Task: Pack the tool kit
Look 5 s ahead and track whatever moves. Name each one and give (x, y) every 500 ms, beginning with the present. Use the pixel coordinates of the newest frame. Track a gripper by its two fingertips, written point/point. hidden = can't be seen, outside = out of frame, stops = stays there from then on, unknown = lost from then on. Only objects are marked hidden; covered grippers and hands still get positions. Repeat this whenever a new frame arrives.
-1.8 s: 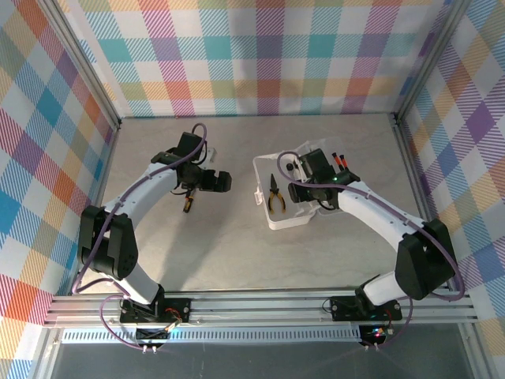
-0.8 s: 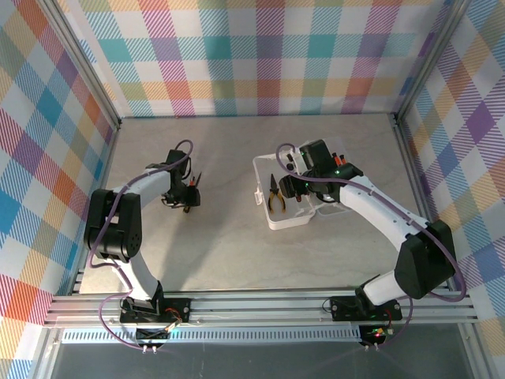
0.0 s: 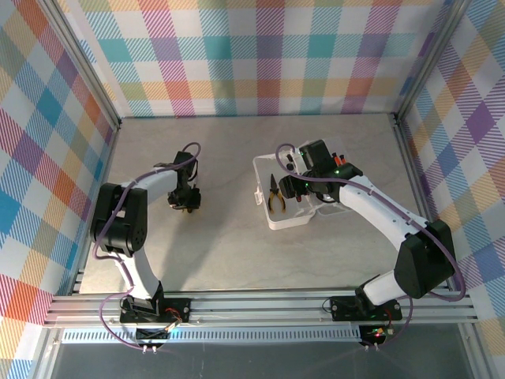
metal file with yellow and black handle: (193, 193) (217, 174) (244, 161) (275, 154) (306, 147) (327, 154) (330, 163) (327, 167) (326, 170) stops
robot's left gripper: (189, 207)/(194, 207) (206, 200)/(207, 200) (246, 183)/(247, 183) (264, 179)/(264, 179) (252, 174)/(268, 178) (184, 176)/(210, 173) (182, 180)/(208, 178) (182, 181)/(208, 179) (182, 182)/(208, 180) (173, 189)/(199, 187) (159, 200)/(181, 196)
robot's right gripper: (284, 187)/(302, 180) (286, 185)/(304, 178) (276, 161)/(290, 159) (264, 155)/(270, 156) (276, 150)/(277, 150) (331, 146)/(332, 146) (326, 162)/(326, 162) (322, 165)/(323, 165) (317, 167)/(325, 166) (309, 163)/(329, 159) (305, 161)/(329, 156)

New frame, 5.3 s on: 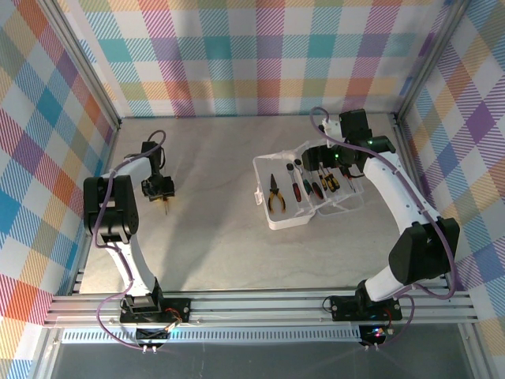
small orange and black screwdriver: (165, 196) (170, 196) (224, 177) (268, 162) (276, 162) (302, 157) (344, 166) (342, 171) (338, 174) stops
robot's left gripper: (162, 199)/(170, 197) (172, 197)/(172, 197) (223, 172)/(223, 172) (271, 168)/(272, 168) (277, 168)/(277, 168) (216, 157)/(240, 157) (170, 173)/(198, 171) (169, 179)/(197, 178) (171, 182)/(199, 181) (190, 188)/(216, 189) (213, 187)/(238, 190)
robot's right gripper: (306, 161)/(329, 156) (306, 161)/(329, 155) (293, 154)/(310, 152) (269, 152)/(280, 151) (270, 153)/(274, 153) (304, 141)/(305, 140) (337, 153)/(338, 153) (334, 159)/(336, 158) (327, 161)/(339, 157) (343, 169)/(373, 174) (356, 197)/(379, 214)

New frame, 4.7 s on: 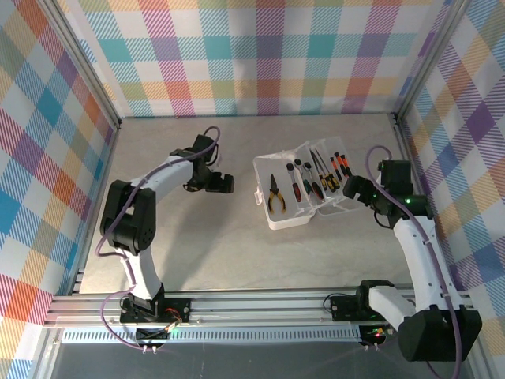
metal file with yellow and black handle: (326, 171) (326, 171) (326, 171) (326, 171) (326, 171) (326, 171) (326, 171) (325, 171) (313, 169) (297, 168) hidden
small orange and black screwdriver: (338, 174) (338, 174) (338, 174) (338, 174) (338, 174) (338, 174) (338, 174) (336, 174) (326, 170) (310, 168) hidden
white plastic toolbox with clear lid: (307, 183) (307, 183) (307, 183) (307, 183) (307, 183) (307, 183) (307, 183) (306, 183) (302, 180) (296, 176) (285, 178)
robot's left gripper: (203, 188)/(228, 190) (215, 187)/(240, 190) (216, 187)/(241, 189) (217, 187)/(242, 190) (218, 187)/(242, 190) (219, 186)/(243, 189) (219, 188)/(243, 190) (223, 186)/(246, 188) (226, 185)/(250, 187) stops
robot's right gripper: (351, 187)/(379, 199) (354, 197)/(376, 215) (348, 193)/(368, 212) (354, 192)/(372, 209) (361, 208)/(376, 225) (357, 209)/(366, 220) (357, 206)/(362, 212) (357, 205)/(358, 205) (359, 192)/(360, 192) (346, 181)/(347, 181) (301, 189)/(302, 189)

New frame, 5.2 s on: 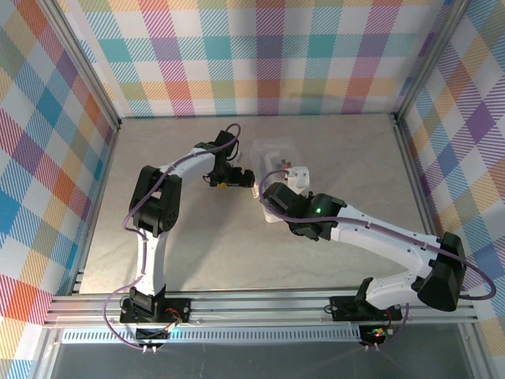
robot's left gripper: (227, 185)/(250, 186) (221, 191)/(244, 191) (218, 199)/(240, 204) (227, 194)/(249, 206) (230, 195)/(252, 207) (229, 194)/(252, 204) (222, 196)/(246, 205) (218, 194)/(243, 202) (218, 189)/(243, 199) (219, 186)/(243, 197) (218, 184)/(243, 195)
robot's right gripper: (291, 195)/(298, 194) (292, 178)/(323, 178) (275, 161)/(296, 156) (274, 162)/(294, 157) (269, 168)/(288, 161) stops

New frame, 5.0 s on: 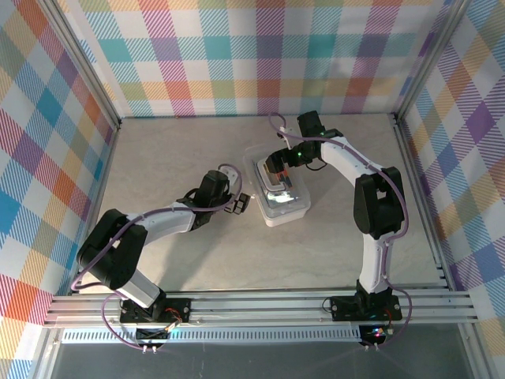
robot's left gripper: (218, 184)/(243, 195) (219, 185)/(243, 194) (208, 174)/(232, 178) (212, 187)/(234, 186) (223, 196)/(236, 193) (232, 194)/(244, 193) (238, 188)/(249, 187) (241, 185)/(250, 183) stops

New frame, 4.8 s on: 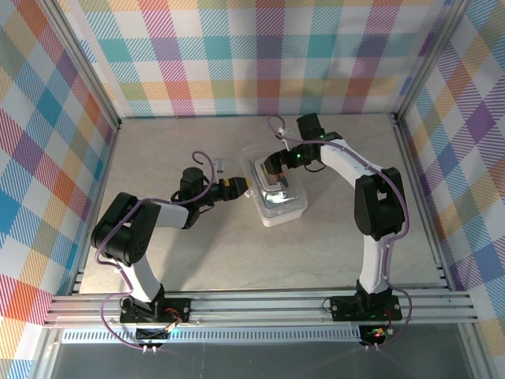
robot's left gripper: (241, 183)/(251, 182) (245, 184)/(254, 183) (245, 184)/(255, 183) (243, 192)/(254, 191) (241, 196)/(252, 195) (241, 192)/(247, 192) (241, 193)/(246, 192) (240, 192)/(245, 192) (239, 188)/(249, 189) (242, 184)/(251, 184) (242, 185)/(250, 185)

